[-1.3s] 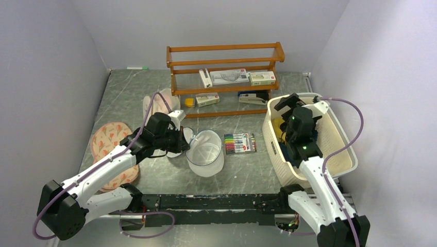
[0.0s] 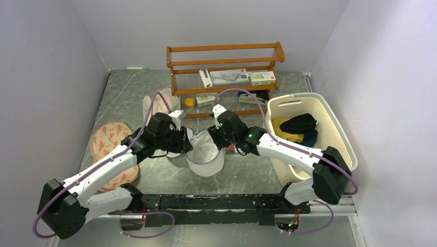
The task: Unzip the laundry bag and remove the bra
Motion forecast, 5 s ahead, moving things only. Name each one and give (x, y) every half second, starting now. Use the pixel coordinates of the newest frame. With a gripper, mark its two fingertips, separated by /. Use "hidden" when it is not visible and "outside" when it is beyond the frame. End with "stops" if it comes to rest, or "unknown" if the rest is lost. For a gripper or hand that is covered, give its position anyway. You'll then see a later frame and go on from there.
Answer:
white mesh laundry bag with round lid: (199, 151) (198, 150) (198, 150) (197, 149) (196, 148) (189, 141) (173, 135) (174, 136) (174, 138) (175, 140) (159, 134)
robot's left gripper: (186, 147)/(193, 148) (172, 142)/(187, 139) (158, 156)/(169, 144) (164, 159)/(170, 151) (169, 152)/(169, 152) (154, 124)/(154, 124) (148, 114)/(148, 114) (157, 121)/(157, 121) (158, 121)/(158, 121) (159, 121)/(159, 121) (155, 117)/(167, 124)
robot's right gripper: (215, 141)/(224, 134) (219, 137)/(222, 135) (218, 137)/(221, 135) (218, 138)/(221, 136) (217, 139)/(220, 136) (212, 137)/(215, 135) (201, 128)/(203, 127) (182, 116)/(197, 114) (163, 101)/(176, 110) (165, 109)/(172, 115) (167, 113)/(168, 114)

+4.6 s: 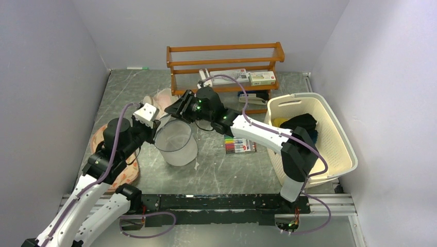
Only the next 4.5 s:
white mesh laundry bag with round lid: (175, 141) (155, 132) (154, 137) (149, 141) (146, 142) stops
robot's left gripper: (160, 121)/(160, 121) (153, 115)/(171, 125) (144, 113)/(164, 121) (142, 113)/(162, 119) (142, 113)/(162, 117) (142, 116)/(162, 120) (154, 121)/(173, 122) (138, 82)/(160, 86) (82, 71)/(110, 76) (85, 72)/(113, 76)
robot's right gripper: (165, 110)/(171, 114) (169, 117)/(169, 117) (171, 128)/(172, 128) (156, 132)/(157, 132) (155, 134)/(159, 135) (176, 128)/(189, 123) (227, 123)/(247, 115) (291, 89)/(321, 87) (313, 85)/(345, 84) (315, 85)/(346, 84)

